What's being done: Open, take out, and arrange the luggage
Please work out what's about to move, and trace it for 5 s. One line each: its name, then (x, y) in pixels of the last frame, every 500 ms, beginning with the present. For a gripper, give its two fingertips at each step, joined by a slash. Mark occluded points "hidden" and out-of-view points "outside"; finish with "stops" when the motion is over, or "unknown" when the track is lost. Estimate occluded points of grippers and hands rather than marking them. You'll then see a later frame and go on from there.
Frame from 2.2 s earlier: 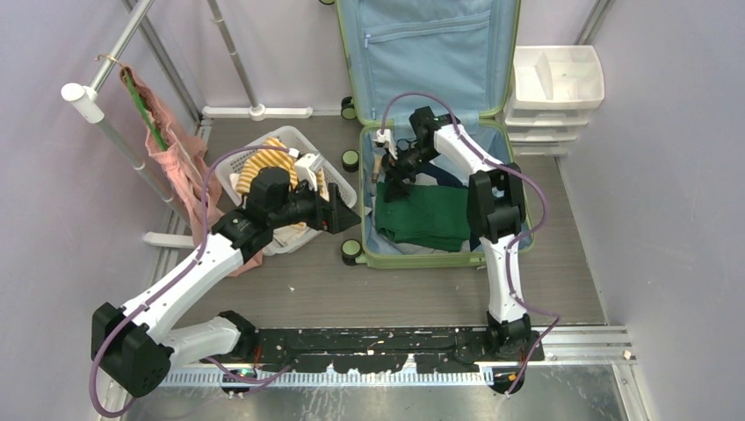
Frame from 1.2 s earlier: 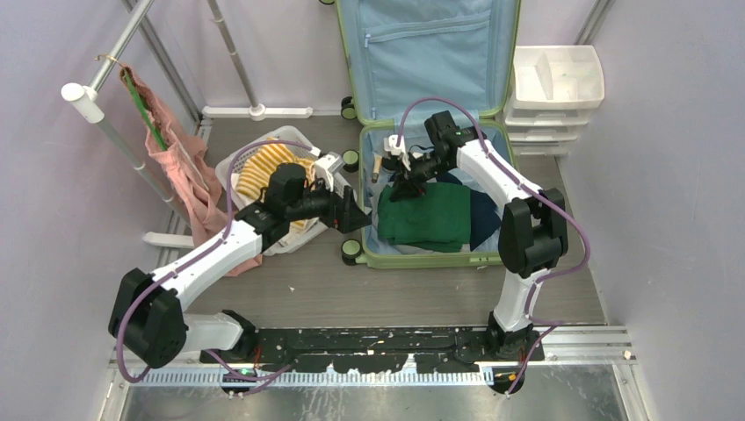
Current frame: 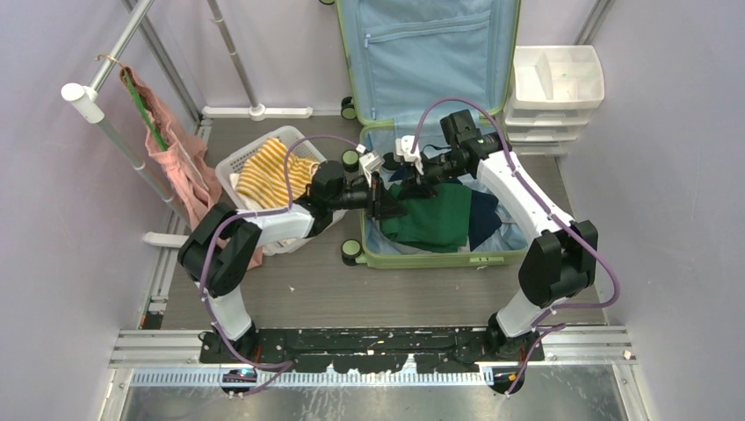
green folded garment: (426, 216) (425, 215) (421, 213) (415, 209) (402, 203) (372, 197) (336, 197) (307, 199) (293, 199) stops
robot's left gripper: (405, 208)/(406, 210) (407, 203)/(408, 204) (402, 203)/(403, 204) (397, 199)/(398, 200) (391, 184)/(393, 184) (362, 181)/(364, 181) (317, 181)/(318, 183) (283, 176)/(285, 177) (270, 151)/(286, 168) (269, 136)/(300, 144) (307, 190)/(328, 188)
robot's right gripper: (397, 197)/(397, 192) (400, 189)/(401, 184) (402, 194)/(410, 170) (426, 199)/(440, 177) (434, 208)/(448, 188) (434, 209)/(449, 190) (434, 210)/(449, 192) (433, 214)/(448, 197) (434, 217)/(448, 200) (435, 218)/(448, 201) (440, 218)/(455, 201)

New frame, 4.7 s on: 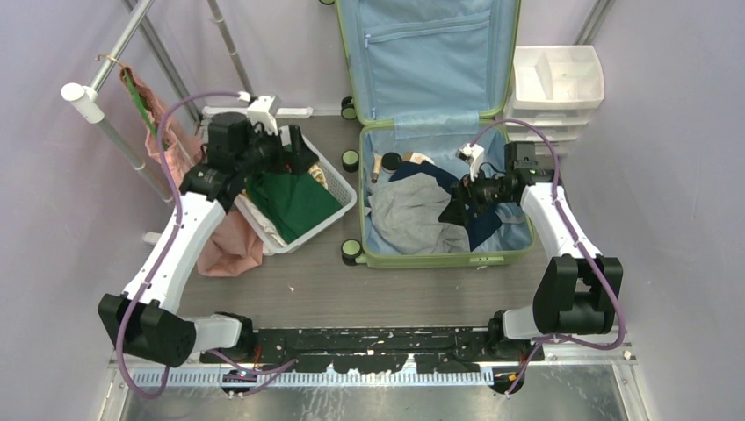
robot's left gripper: (290, 153)/(318, 157) (311, 188)/(329, 185) (315, 205)/(335, 210) (305, 205)/(326, 214) (297, 204)/(320, 214) (296, 205)/(319, 215) (296, 204)/(319, 215) (302, 205)/(325, 214) (349, 210)/(368, 216) (378, 206)/(403, 206) (390, 200)/(414, 199)
robot's right gripper: (439, 218)/(453, 201) (440, 216)/(454, 198) (410, 226)/(421, 201) (381, 201)/(396, 186) (374, 206)/(385, 199) (368, 209)/(381, 203) (374, 209)/(377, 208) (393, 190)/(394, 189) (394, 182)/(395, 182) (396, 177)/(397, 177) (396, 175)/(397, 176)

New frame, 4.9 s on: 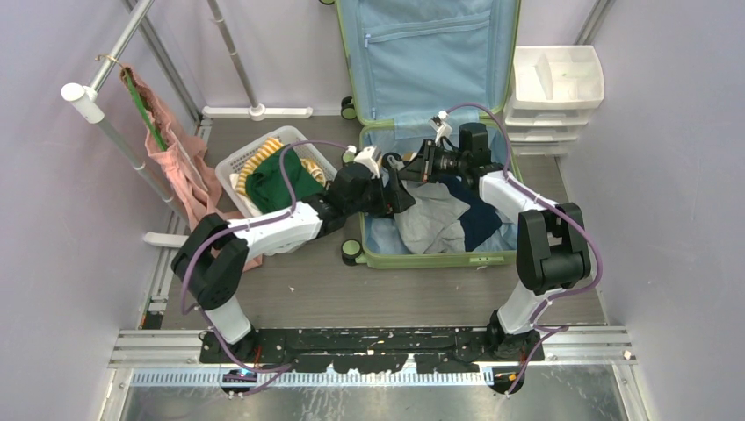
grey folded garment: (430, 212) (430, 211) (429, 210) (424, 207) (408, 206) (385, 200) (357, 192) (325, 185) (304, 184) (298, 183) (294, 183)
robot's left gripper: (389, 201)/(413, 200) (394, 197)/(414, 196) (408, 193)/(409, 193) (403, 192)/(405, 192) (396, 182)/(398, 182) (370, 180)/(372, 181) (334, 179)/(337, 179) (295, 176)/(297, 176) (274, 176)/(276, 176) (253, 184)/(271, 176) (245, 150)/(259, 144)
robot's right gripper: (396, 175)/(397, 176) (396, 172)/(397, 173) (396, 172)/(398, 173) (414, 160)/(425, 157) (415, 164)/(426, 162) stops

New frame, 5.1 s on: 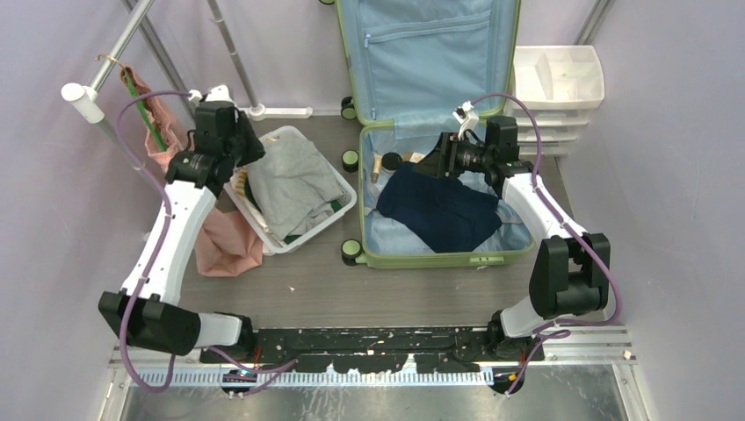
robot's left gripper: (255, 148)/(261, 145) (260, 183)/(263, 182) (265, 174)/(278, 169) (289, 181)/(309, 174) (302, 207)/(325, 213) (298, 216)/(322, 221) (299, 222)/(322, 224) (305, 226)/(325, 226) (319, 220)/(335, 220) (338, 229)/(356, 235) (342, 232)/(363, 239)
robot's right gripper: (413, 168)/(424, 167) (413, 169)/(424, 167) (415, 174)/(429, 169) (411, 181)/(428, 173) (385, 179)/(414, 174) (390, 168)/(418, 171) (399, 173)/(417, 176) (407, 176)/(412, 176) (414, 166)/(418, 166) (415, 159)/(417, 160) (415, 158)/(422, 161)

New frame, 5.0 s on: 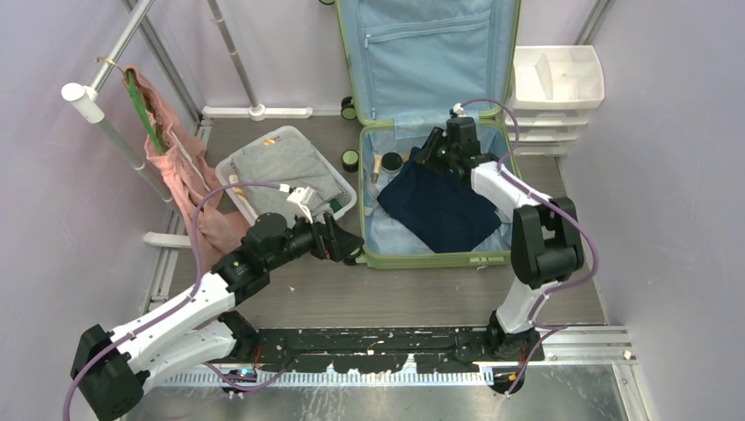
robot's left gripper: (342, 232)/(363, 239) (339, 233)/(359, 240) (332, 236)/(353, 243) (331, 236)/(352, 243) (330, 236)/(352, 240) (342, 235)/(363, 232) (354, 227)/(377, 218) (360, 214)/(381, 193) (361, 205)/(378, 178) (364, 206)/(379, 178) (371, 205)/(381, 185)
robot's right gripper: (414, 159)/(423, 162) (396, 174)/(415, 165) (388, 220)/(399, 199) (393, 220)/(400, 205) (399, 212)/(400, 211) (407, 193)/(408, 192) (404, 193)/(405, 192) (400, 191)/(401, 190) (395, 199)/(395, 198) (392, 204)/(393, 202) (393, 211)/(394, 209)

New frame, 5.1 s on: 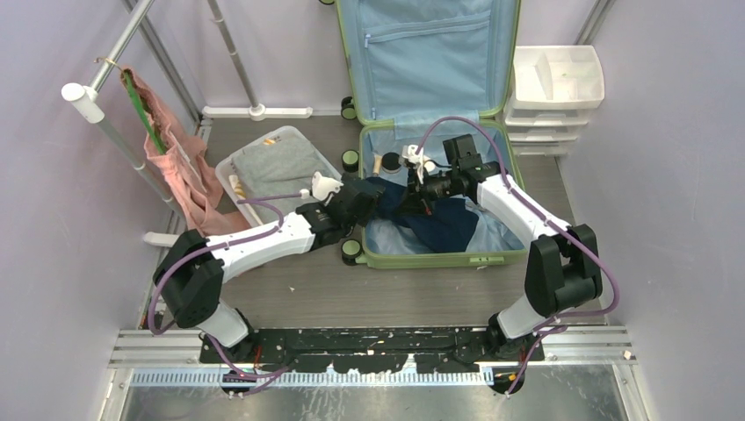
navy folded garment: (426, 214) (426, 214) (423, 212) (415, 210) (397, 205) (371, 194) (346, 183) (324, 181) (305, 183) (295, 184) (292, 184)
robot's left gripper: (372, 204)/(381, 187) (382, 193)/(383, 192) (383, 190)/(384, 189) (375, 183)/(377, 183) (357, 177)/(359, 177) (326, 164)/(328, 164) (296, 152)/(298, 153) (270, 149)/(272, 150) (251, 150)/(252, 151) (224, 122)/(256, 131) (291, 154)/(312, 154)
robot's right gripper: (394, 212)/(394, 210) (397, 218)/(397, 212) (401, 221)/(403, 202) (409, 211)/(413, 193) (409, 209)/(413, 191) (409, 209)/(413, 192) (410, 208)/(414, 191) (411, 208)/(415, 191) (411, 208)/(415, 191) (412, 207)/(417, 190) (437, 183)/(454, 160)

